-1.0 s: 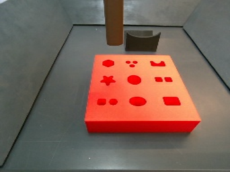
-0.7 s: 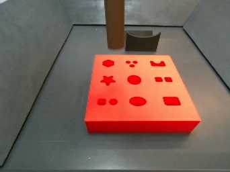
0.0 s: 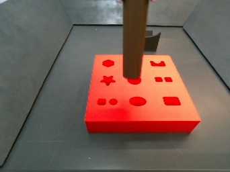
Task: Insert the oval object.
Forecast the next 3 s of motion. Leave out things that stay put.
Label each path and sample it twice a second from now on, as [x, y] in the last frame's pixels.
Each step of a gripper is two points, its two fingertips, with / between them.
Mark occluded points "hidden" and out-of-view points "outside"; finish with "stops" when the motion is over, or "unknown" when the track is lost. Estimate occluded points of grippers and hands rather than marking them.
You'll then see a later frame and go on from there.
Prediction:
brown oval peg: [134, 36] [152, 45] [154, 57] [148, 63] [145, 67] [142, 74] [139, 88]
gripper: [150, 0]/[122, 2] [169, 17]/[140, 18] [169, 35]/[142, 35] [164, 42]/[139, 41] [160, 47]/[136, 46] [156, 57]/[133, 55] [152, 74]/[131, 72]

